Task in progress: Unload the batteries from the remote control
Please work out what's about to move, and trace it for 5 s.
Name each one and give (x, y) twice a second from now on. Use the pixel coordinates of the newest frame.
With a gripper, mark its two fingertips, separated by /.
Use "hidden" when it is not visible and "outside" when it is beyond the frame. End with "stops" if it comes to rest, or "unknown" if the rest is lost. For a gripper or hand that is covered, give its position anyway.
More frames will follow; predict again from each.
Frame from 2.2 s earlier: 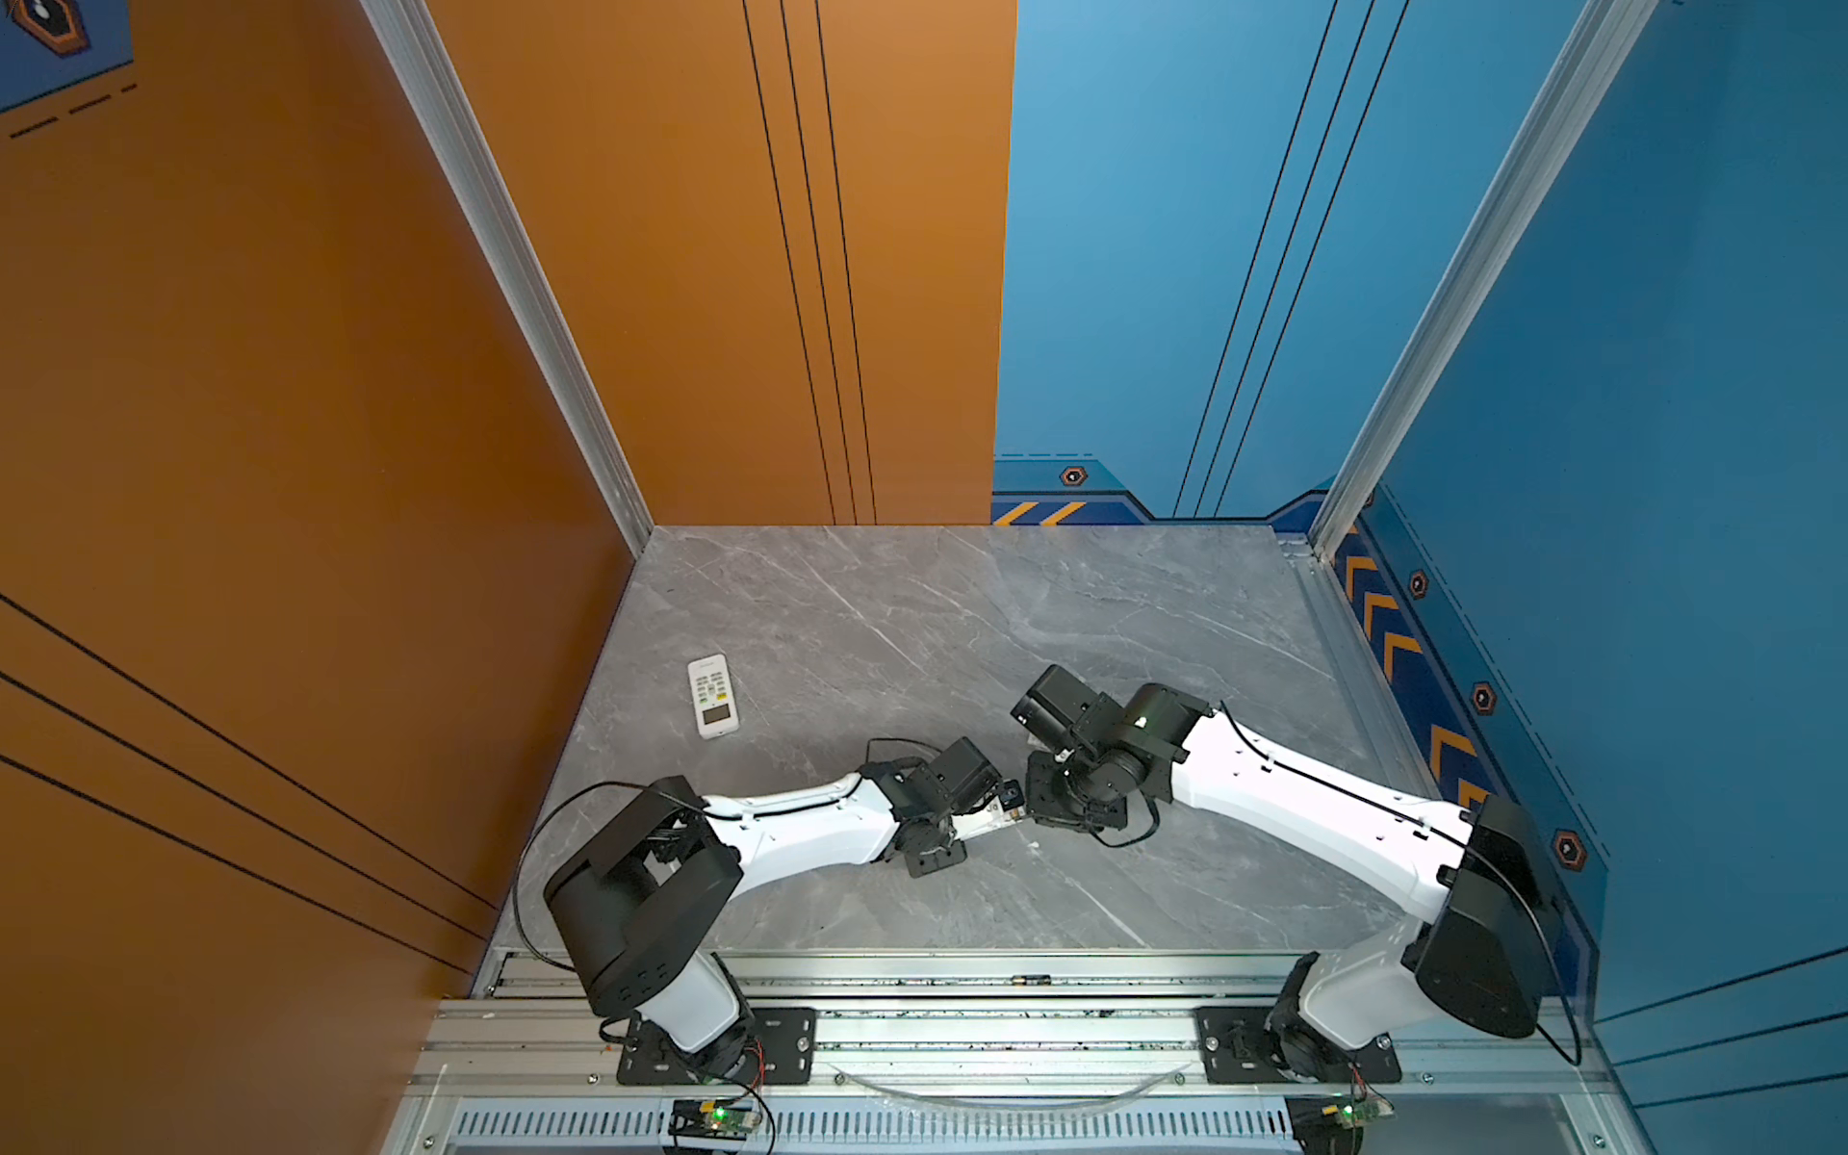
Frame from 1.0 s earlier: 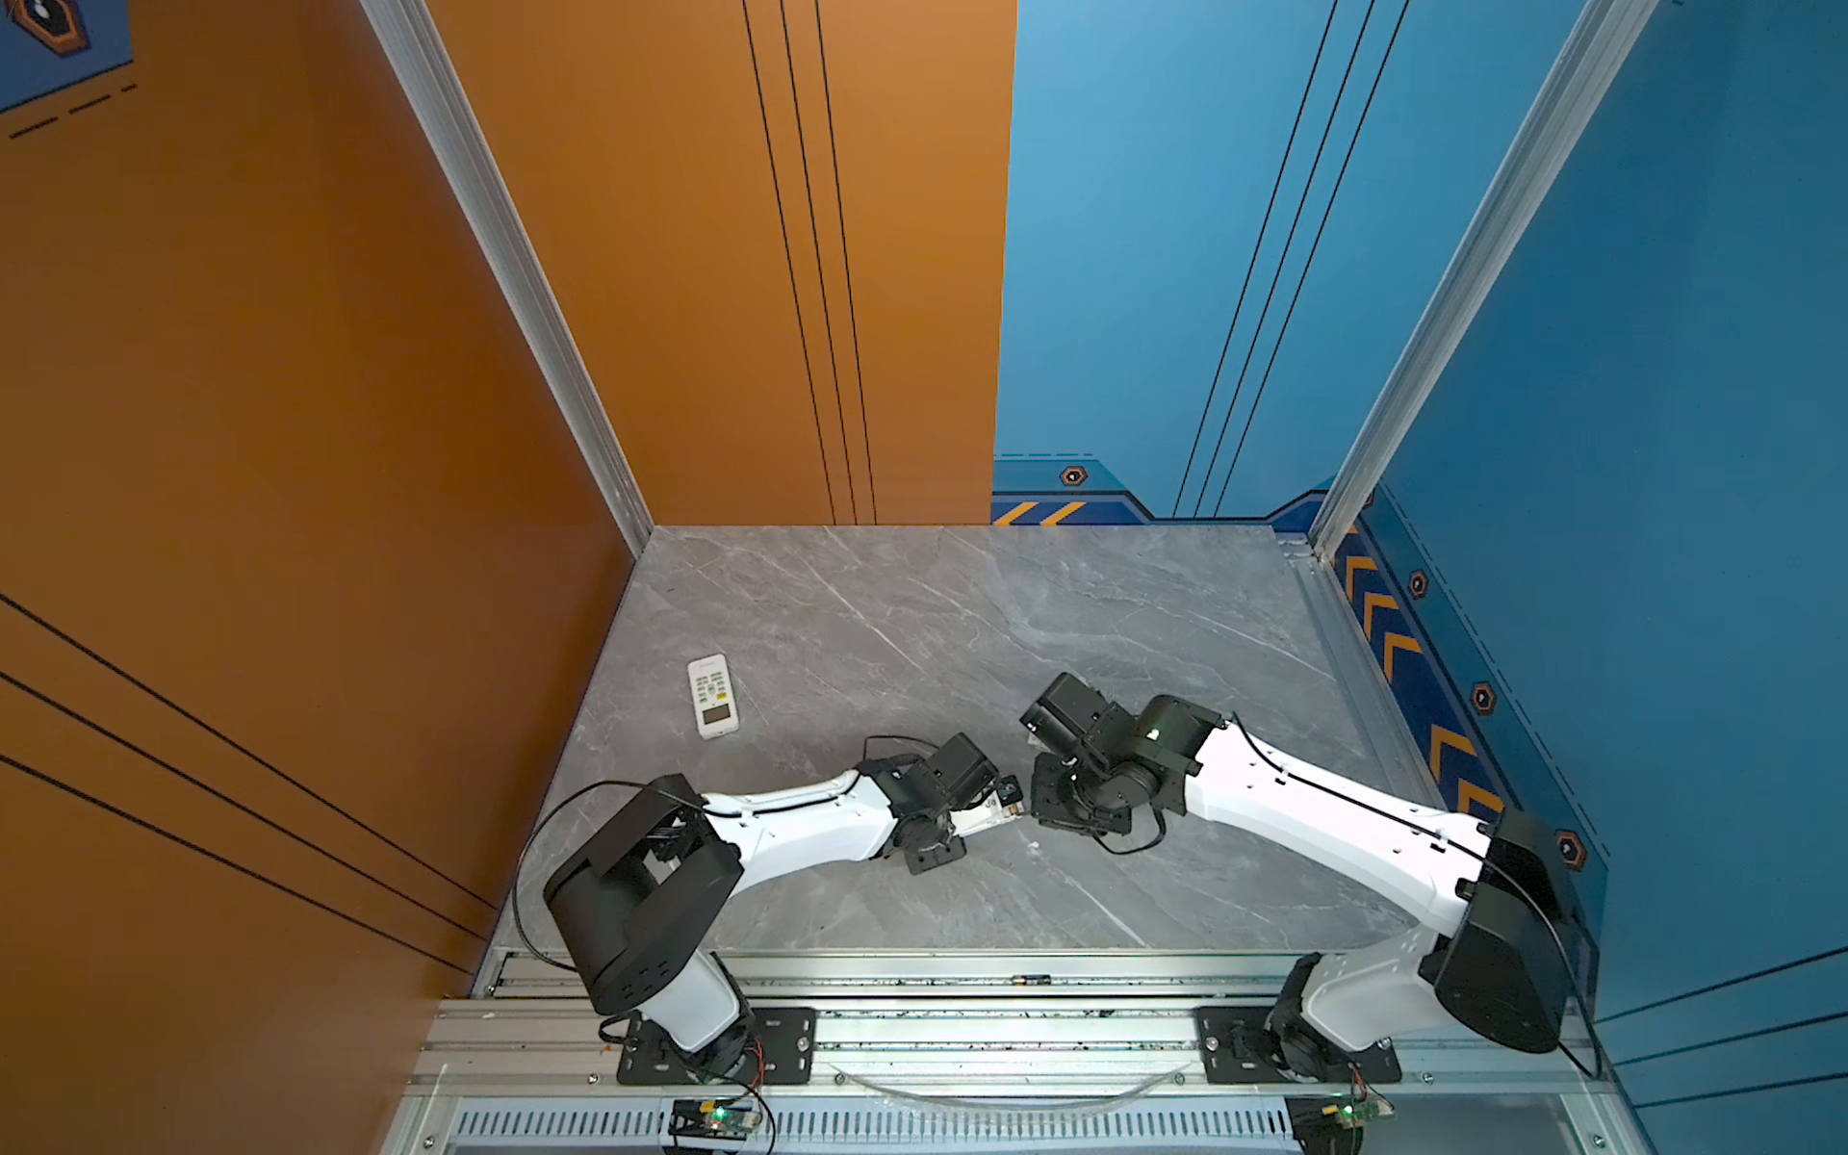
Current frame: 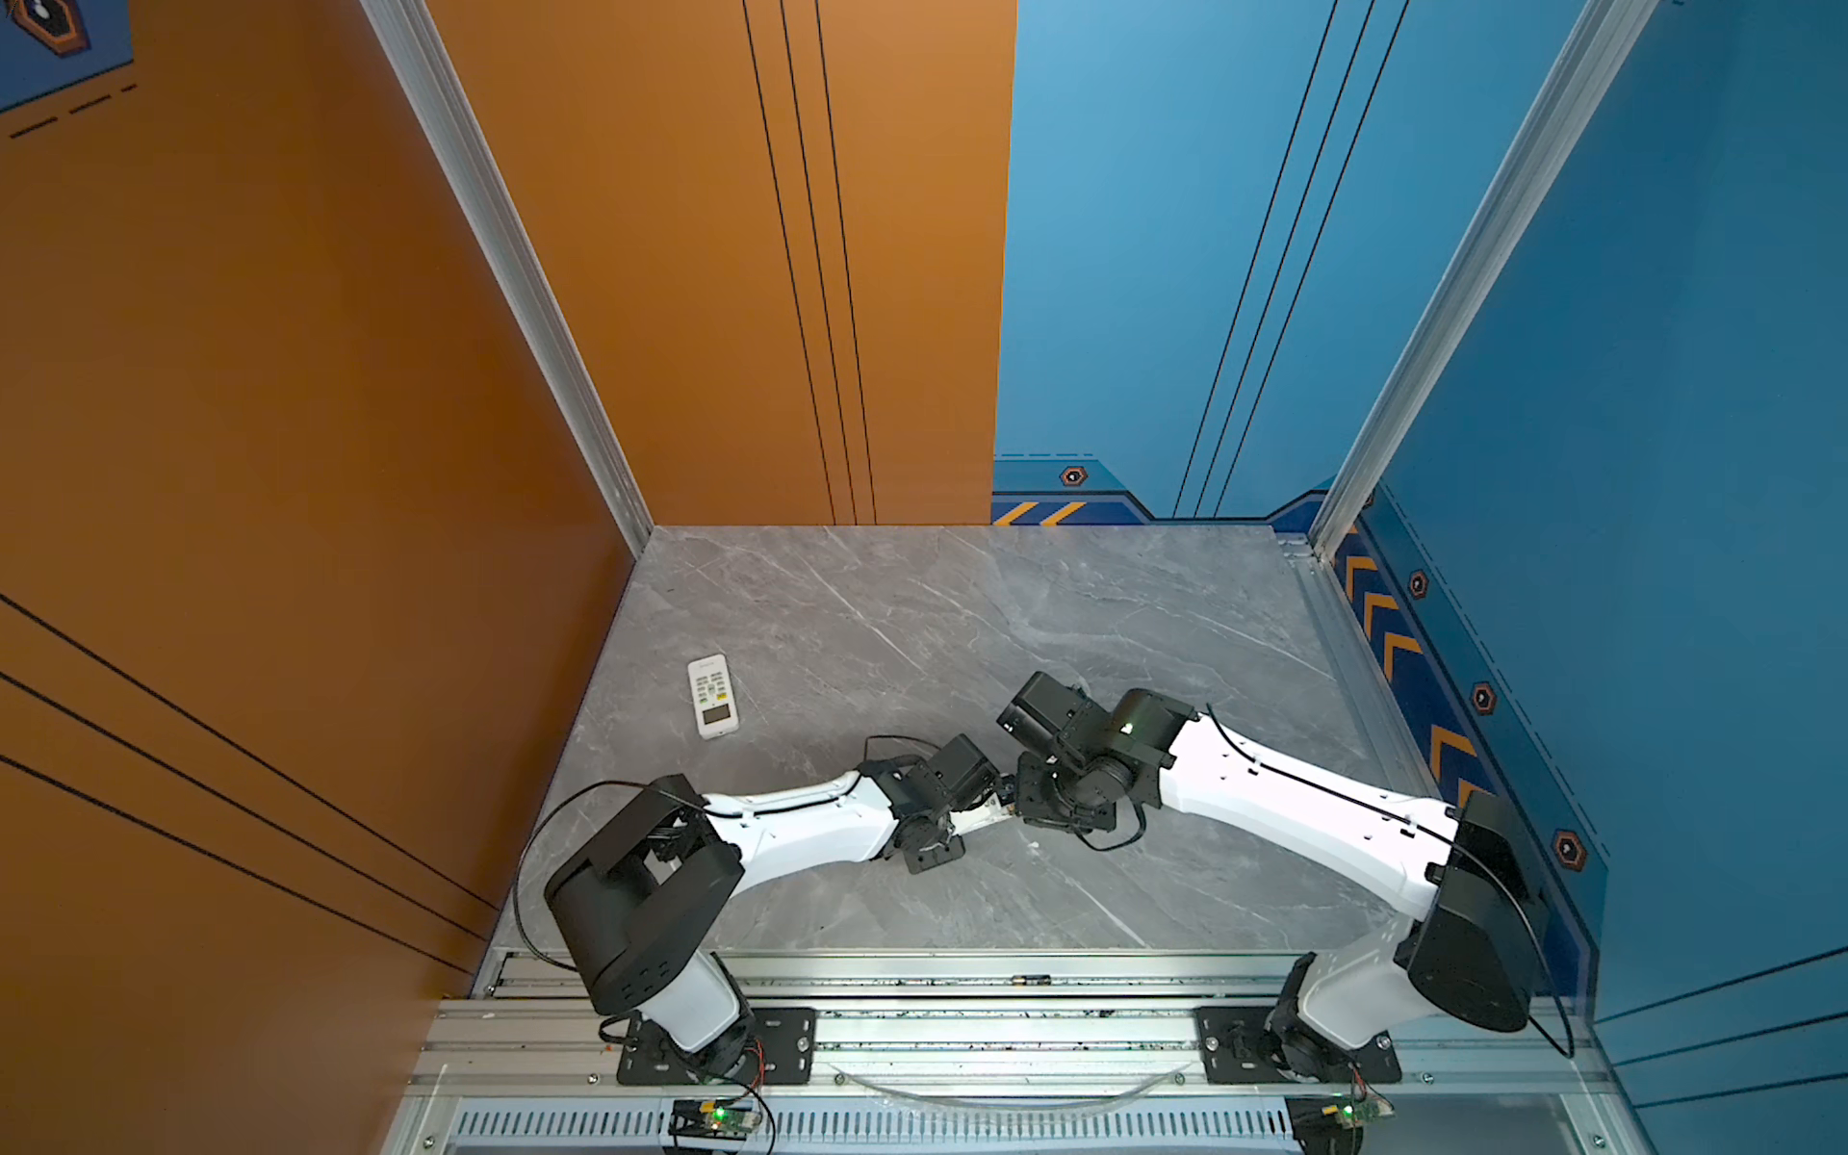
white remote with open battery compartment: (967, 823) (964, 818) (962, 808) (961, 784) (959, 780) (959, 777) (959, 777) (985, 820) (982, 832) stops
black and yellow screwdriver: hidden hidden (1017, 818) (1028, 799) (1028, 797) (1028, 794) (1031, 797) (1025, 751) (1064, 746) (1055, 803) (1053, 821)
robot's right gripper: (1028, 811)/(1048, 814) (1026, 814)/(1046, 818) (1027, 820)/(1046, 825) (1027, 811)/(1043, 816) (1030, 812)/(1046, 817) (1033, 810)/(1048, 815) (1035, 810)/(1050, 814) (1033, 771)/(1046, 775) (1062, 763)/(1077, 770) (1043, 797)/(1062, 802) (1042, 832)/(1063, 835)

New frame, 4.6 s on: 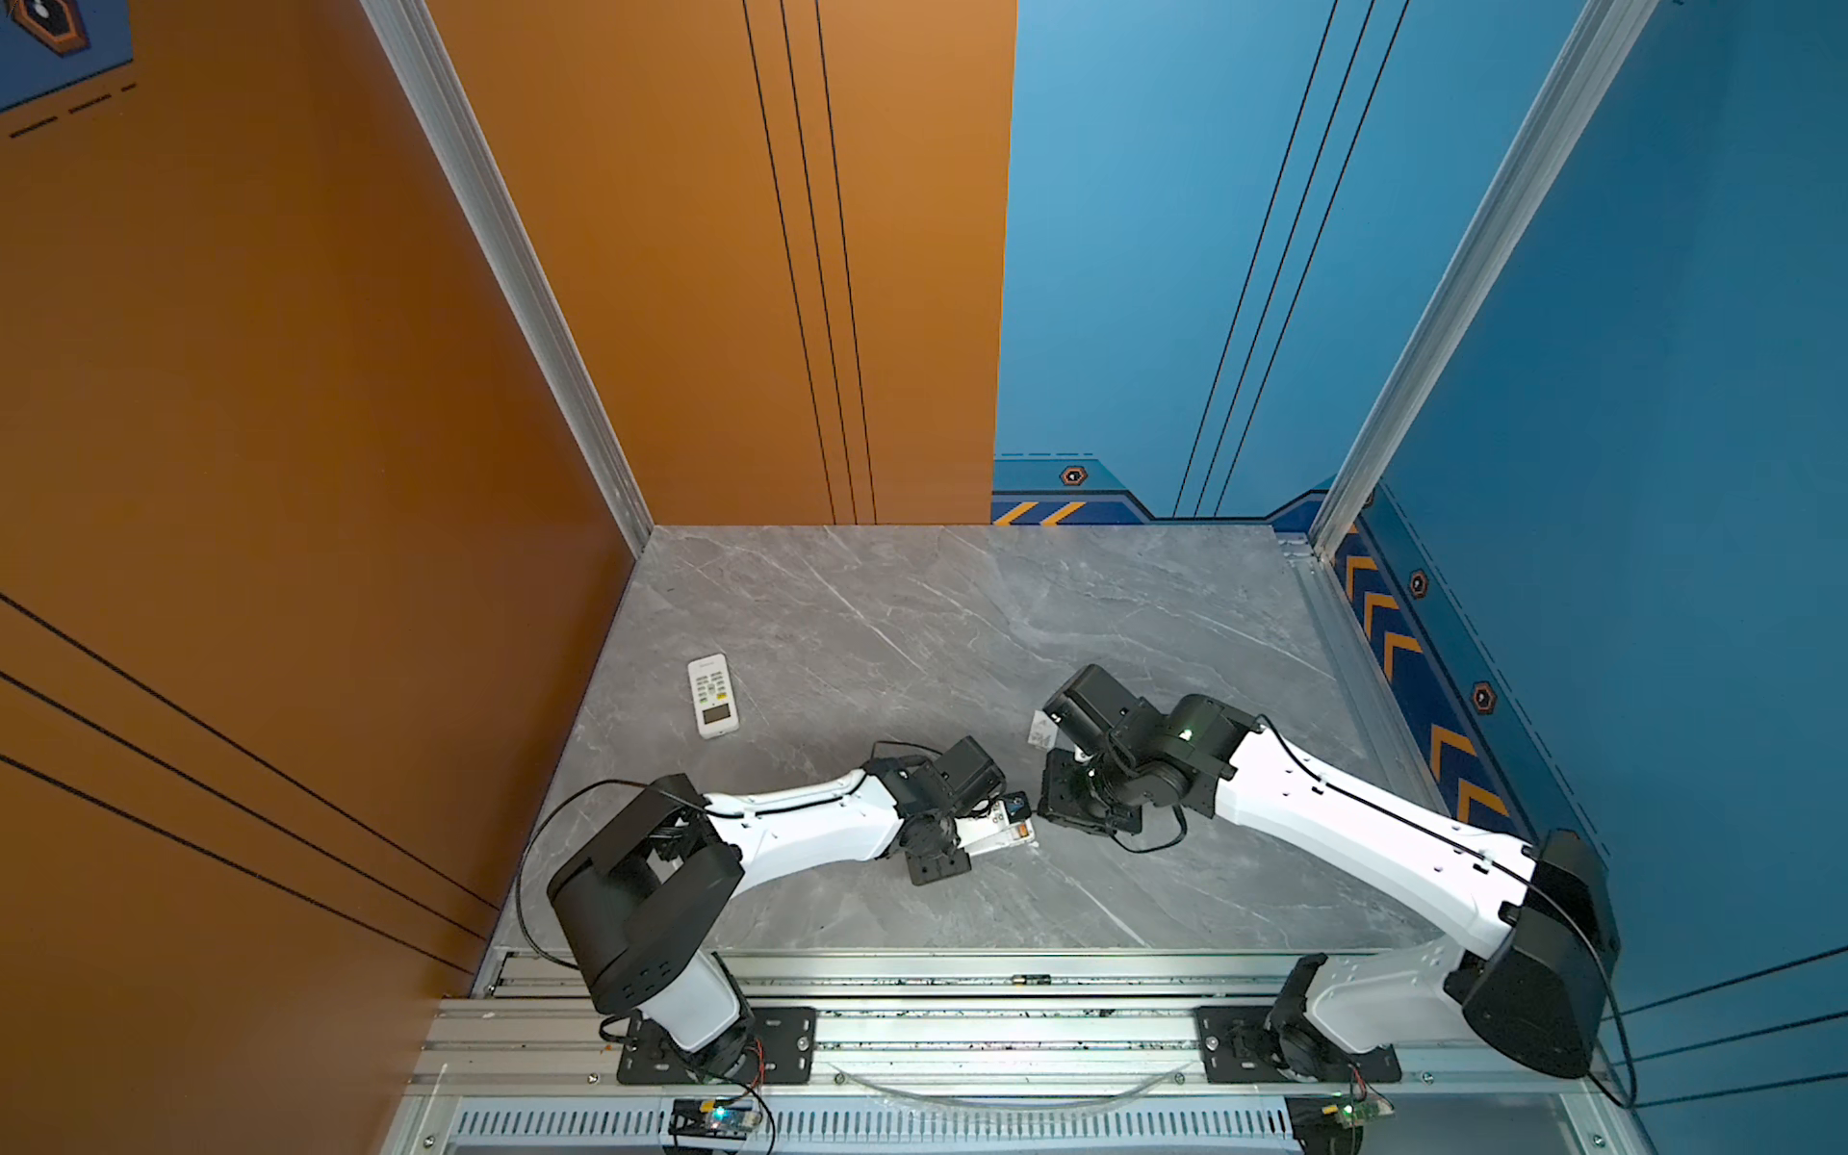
black and yellow screwdriver: (1051, 817) (1054, 822) (1057, 826) (1054, 824) (1054, 826) hidden hidden hidden hidden (1158, 748) (1146, 737)
small red battery: (1019, 829) (1019, 829) (1019, 829) (1019, 829) (1019, 829) hidden hidden hidden (1087, 784) (1115, 791) (1115, 791)
robot's right gripper: (1041, 811)/(1060, 816) (1047, 833)/(1067, 836) (1053, 824)/(1073, 827) (1047, 825)/(1066, 828) (1047, 827)/(1067, 830) (1029, 841)/(1050, 841) (1034, 842)/(1055, 845) (1030, 848)/(1051, 851) (1029, 826)/(1049, 829) (1101, 768)/(1121, 776) (1149, 748)/(1165, 759)

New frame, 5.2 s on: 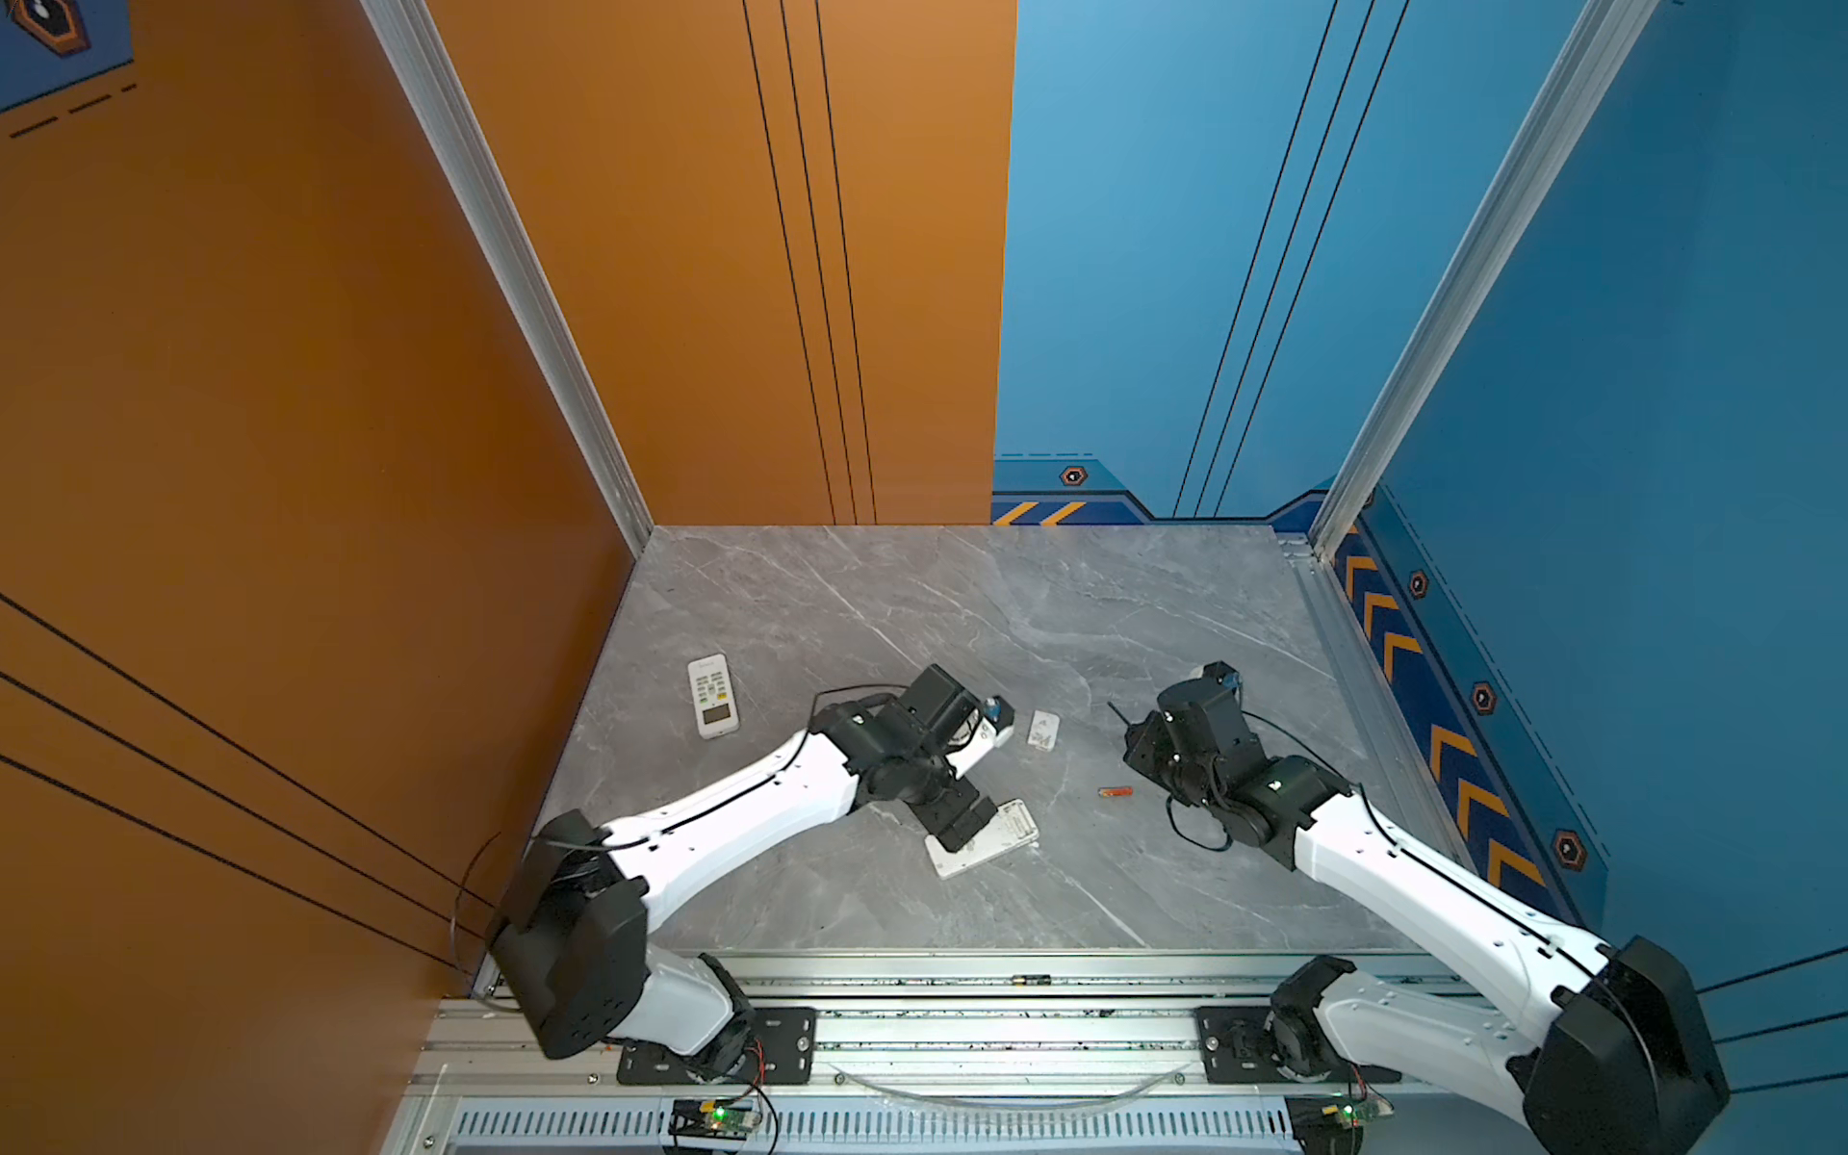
white remote with display: (710, 693) (710, 693) (710, 693) (710, 693) (710, 693) (721, 693) (741, 690) (853, 642) (930, 642) (960, 642) (976, 641)
black and yellow screwdriver: (1138, 731) (1074, 693) (1055, 685) (1135, 666) (1137, 677) (1099, 672) (1060, 661) stops
robot's left gripper: (933, 765)/(982, 821) (763, 687)/(842, 680) (686, 709)/(761, 698) (686, 697)/(752, 677) (691, 697)/(755, 678) (694, 707)/(757, 692) (725, 704)/(761, 697) (839, 658)/(873, 664) (922, 650)/(953, 670) (936, 654)/(967, 678) (950, 651)/(980, 679)
robot's right gripper: (1129, 734)/(1145, 743) (1076, 696)/(1090, 701) (1045, 693)/(1059, 697) (1139, 679)/(1152, 686) (1132, 674)/(1159, 686) (1117, 656)/(1166, 676) (1098, 625)/(1153, 647) (1043, 632)/(1097, 659) (1031, 581)/(1058, 606) (989, 613)/(1004, 628) (985, 632)/(998, 643)

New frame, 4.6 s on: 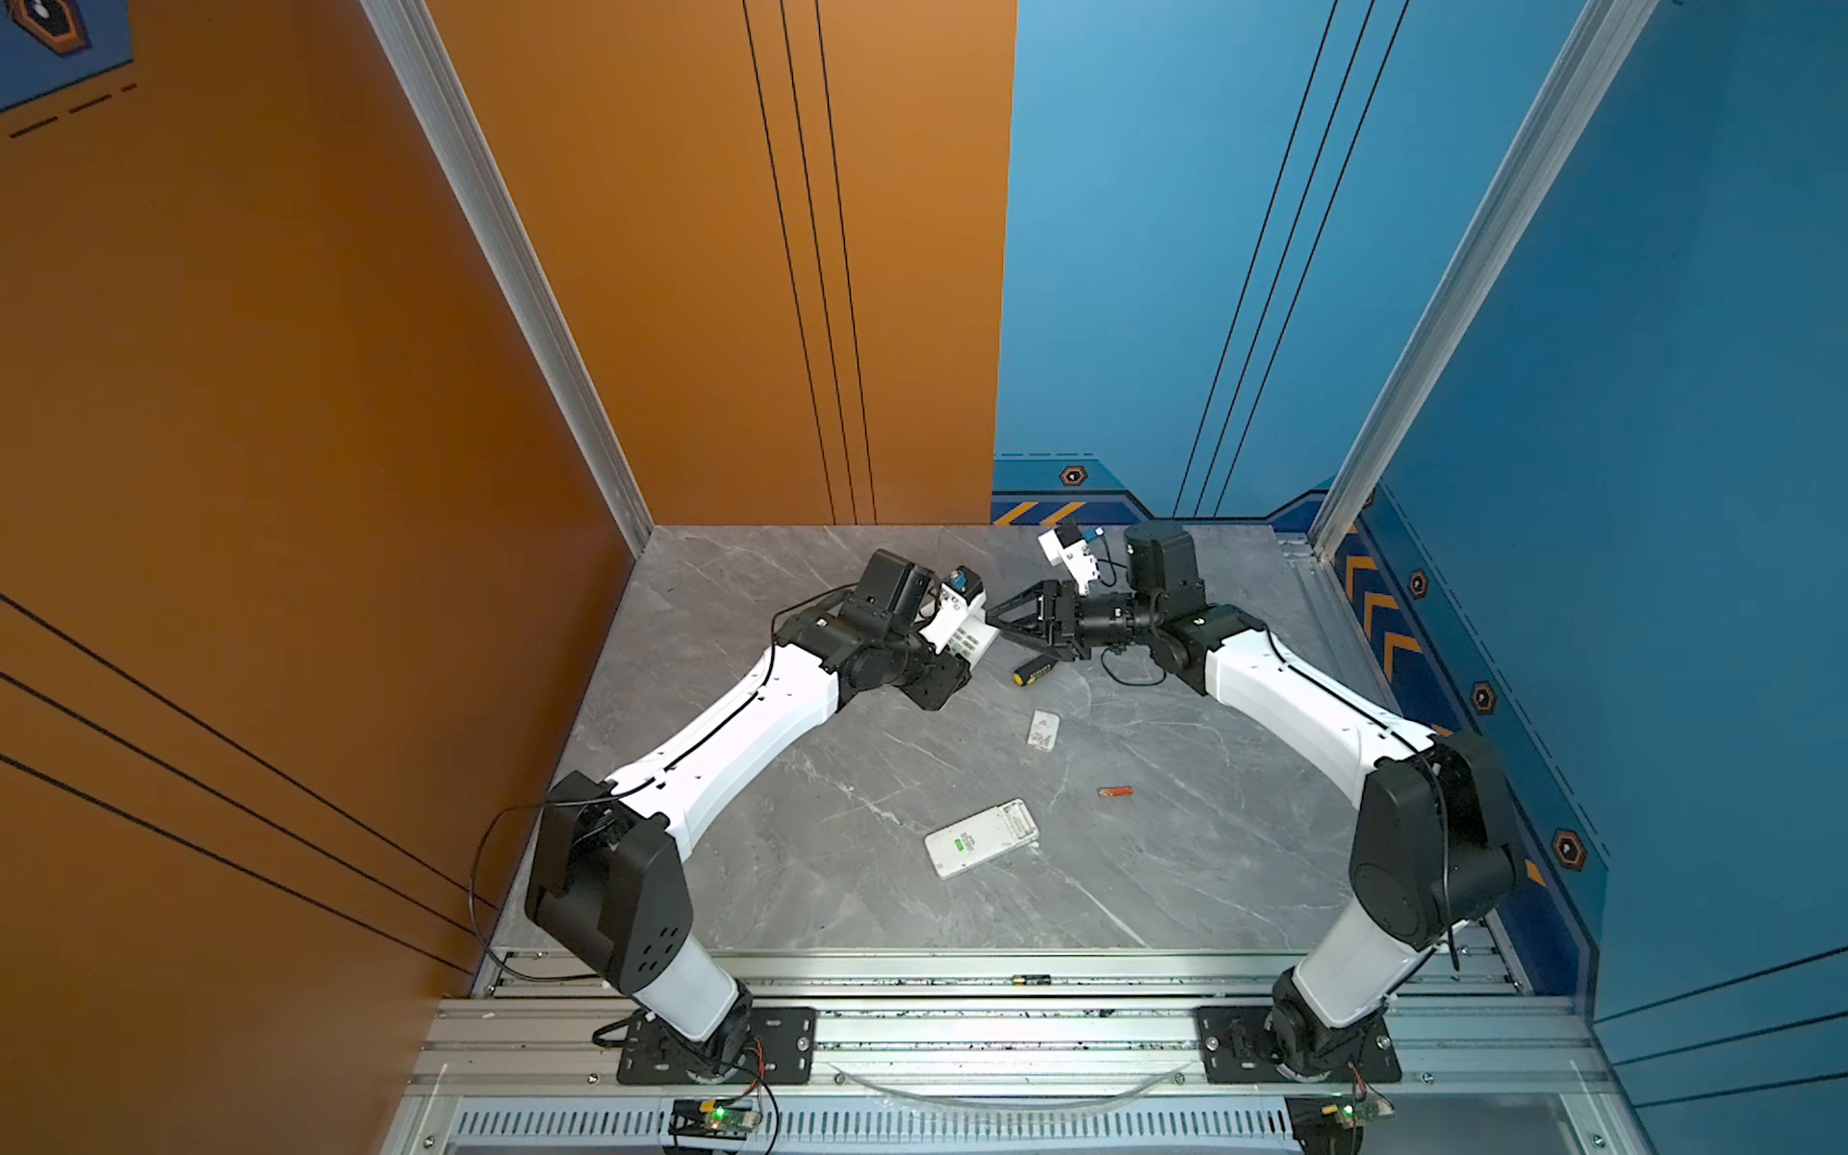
white remote with display: (964, 641) (979, 641) (993, 641) (1031, 612) (996, 641) (964, 635) (956, 629) (879, 599) (872, 621) stops
robot's left gripper: (936, 653)/(967, 678) (953, 650)/(983, 678) (937, 630)/(996, 674) (905, 597)/(955, 559) (942, 621)/(962, 562) (972, 617)/(976, 593) (957, 606)/(958, 594) (868, 565)/(872, 556) (852, 584)/(858, 578) stops
robot's right gripper: (987, 619)/(1002, 632) (984, 634)/(994, 643) (1005, 633)/(1010, 636) (1024, 600)/(1032, 591) (965, 642)/(969, 628) (959, 634)/(963, 621) (937, 694)/(954, 633) (936, 655)/(988, 635) (932, 614)/(943, 653) (904, 641)/(908, 677) (888, 644)/(890, 671)

